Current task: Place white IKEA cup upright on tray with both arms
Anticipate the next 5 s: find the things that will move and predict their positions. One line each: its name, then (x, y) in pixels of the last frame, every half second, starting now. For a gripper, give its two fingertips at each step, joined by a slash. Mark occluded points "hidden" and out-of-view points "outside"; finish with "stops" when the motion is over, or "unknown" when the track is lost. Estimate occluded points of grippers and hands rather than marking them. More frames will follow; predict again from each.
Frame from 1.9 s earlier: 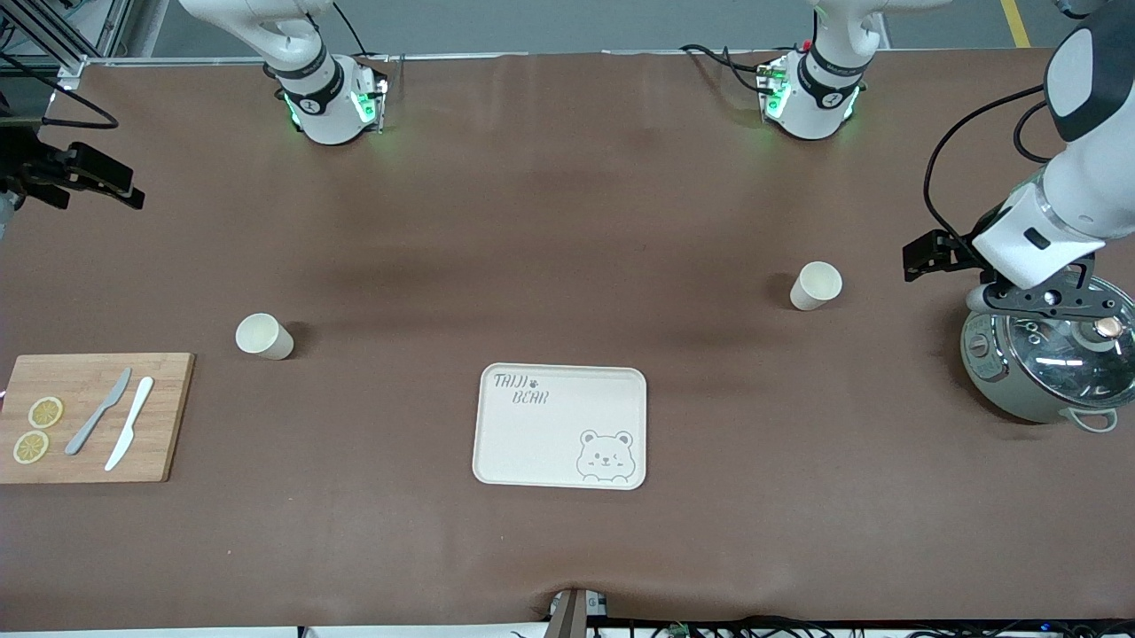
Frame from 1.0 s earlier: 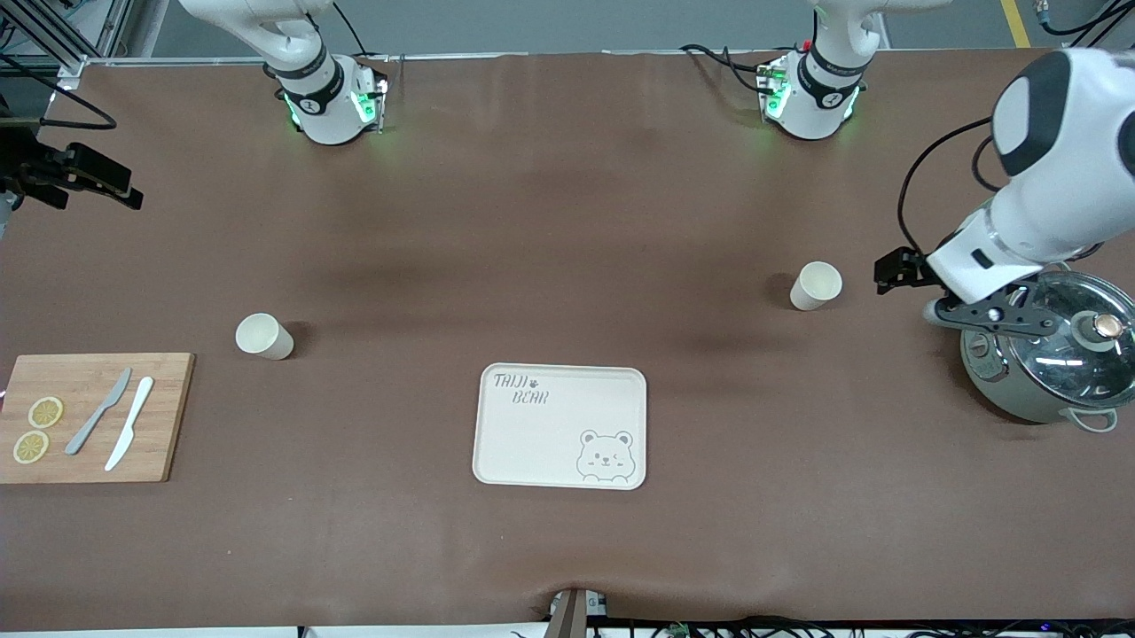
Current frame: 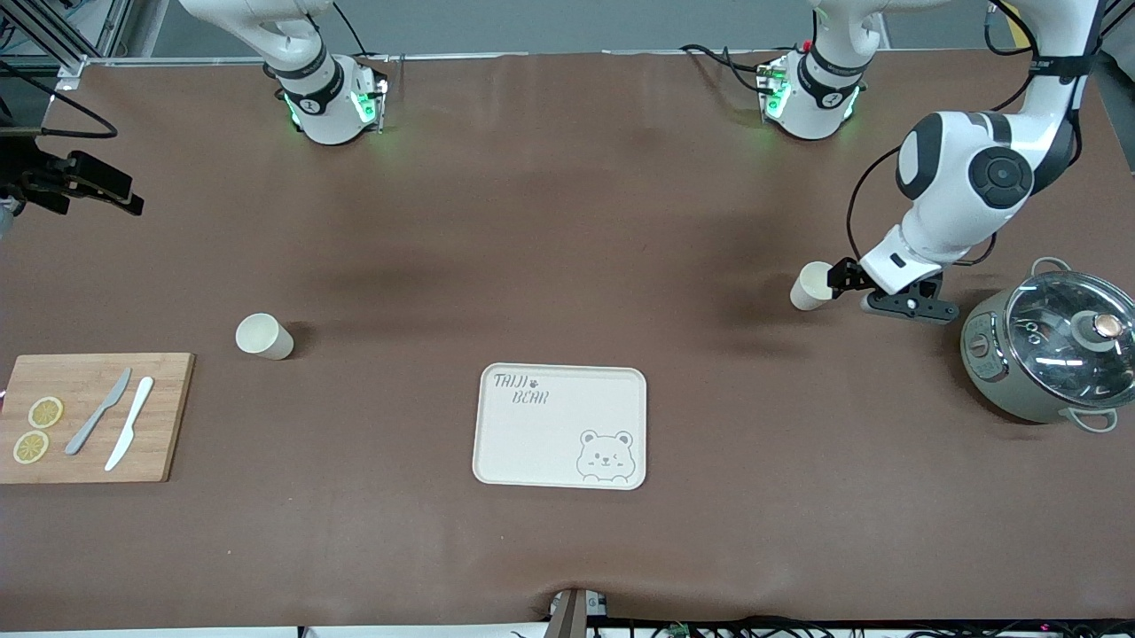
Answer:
white cup: (816, 285) (816, 285) (816, 285) (816, 285) (816, 285) (816, 287) (801, 297) (785, 307) (750, 329) (688, 365) (646, 377)
robot's left gripper: (837, 293)/(888, 301) (829, 289)/(878, 296) (823, 286)/(871, 293) (820, 287)/(866, 294) (822, 288)/(861, 294) (838, 292)/(842, 293) (840, 294)/(842, 294) (812, 308)/(815, 309) (767, 334)/(770, 334) (706, 371)/(709, 371) (663, 380)/(665, 380)
robot's right gripper: (71, 208)/(140, 209) (76, 213)/(144, 214) (80, 217)/(147, 218) (82, 220)/(150, 221) (89, 225)/(155, 226) (111, 246)/(175, 247) (120, 250)/(182, 251) (119, 252)/(180, 255) (136, 275)/(191, 280) (152, 291)/(203, 297) (166, 307)/(215, 312)

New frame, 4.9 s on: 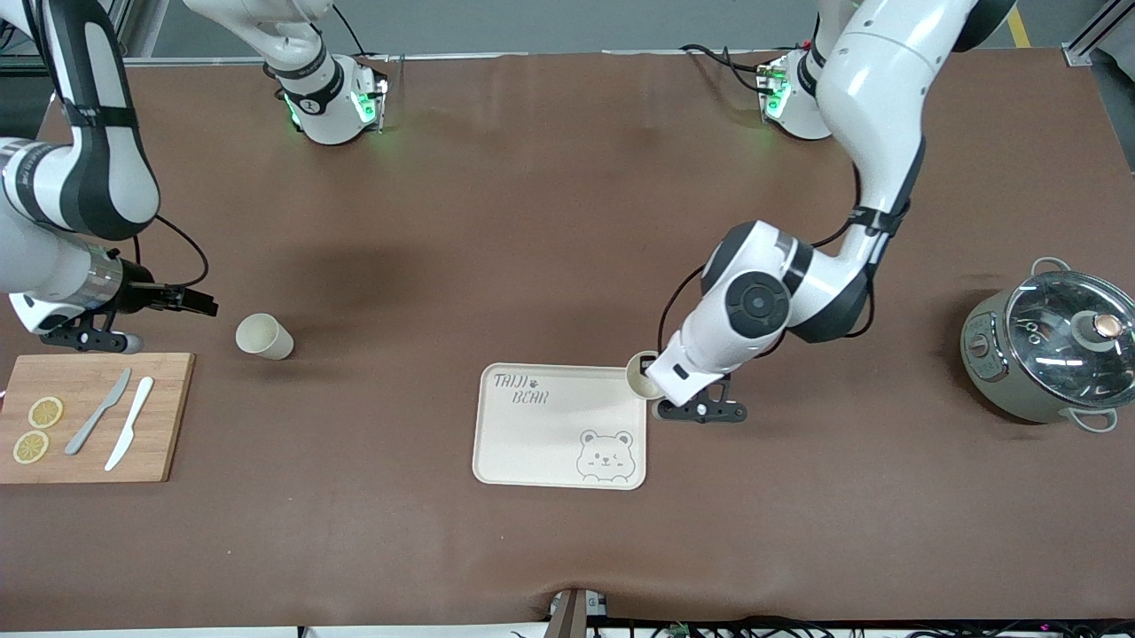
white cup: (647, 376) (632, 386) (617, 396) (611, 402) stops
white cup: (264, 337) (264, 337) (264, 337) (264, 337) (265, 337) (266, 336) (268, 335) (277, 336) (302, 343) (333, 352) (364, 359)
robot's left gripper: (665, 379)/(668, 379) (639, 384)/(642, 384) (632, 399)/(635, 399) (628, 405)/(631, 405) (624, 406)/(627, 406) (619, 406)/(632, 406) (606, 405)/(646, 406) (603, 406)/(651, 407) (618, 402)/(668, 403) (702, 402)/(759, 406) (788, 386)/(849, 395)
robot's right gripper: (163, 305)/(212, 310) (193, 322)/(235, 327) (220, 330)/(249, 333) (231, 334)/(250, 336) (240, 335)/(244, 336) (243, 334)/(244, 335) (244, 333)/(245, 333) (253, 334)/(254, 334) (277, 335)/(279, 336) (314, 344)/(315, 344) (343, 348)/(344, 349)

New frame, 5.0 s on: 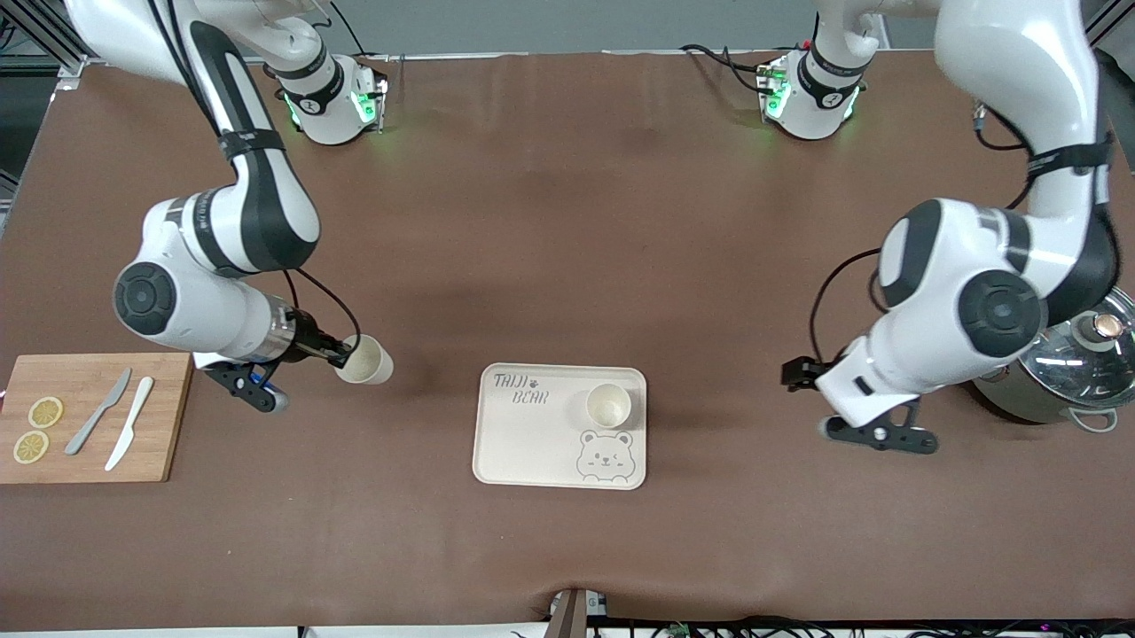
white cup: (365, 360) (411, 372) (460, 380) (490, 386) (501, 394) stops
robot's left gripper: (792, 385)/(853, 395) (846, 360)/(909, 368) (873, 307)/(940, 315) (887, 269)/(956, 277) (871, 265)/(936, 272) (871, 261)/(936, 269) (871, 261)/(936, 269) (867, 261)/(933, 268) (865, 260)/(931, 269) (871, 261)/(938, 270) (881, 263)/(950, 272)
robot's right gripper: (344, 349)/(345, 349) (397, 359)/(398, 360) (447, 364)/(448, 365) (480, 372)/(481, 373) (490, 385)/(491, 386) (498, 381)/(499, 382) (486, 368)/(508, 393) (473, 363)/(504, 399) (433, 352)/(467, 393) (385, 328)/(422, 372) (333, 320)/(381, 355)

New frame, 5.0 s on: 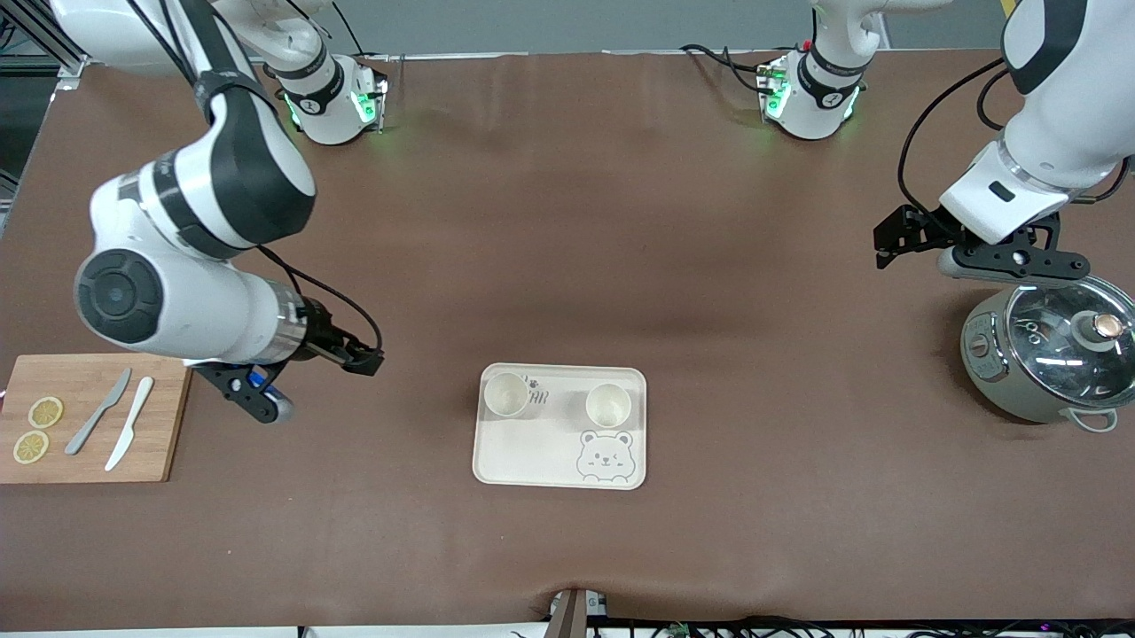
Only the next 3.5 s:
robot's right gripper: (331, 320)/(379, 355) (272, 306)/(327, 332) (178, 284)/(251, 286) (99, 268)/(177, 256) (64, 235)/(142, 220) (48, 221)/(125, 204) (57, 204)/(133, 202) (44, 183)/(122, 181)

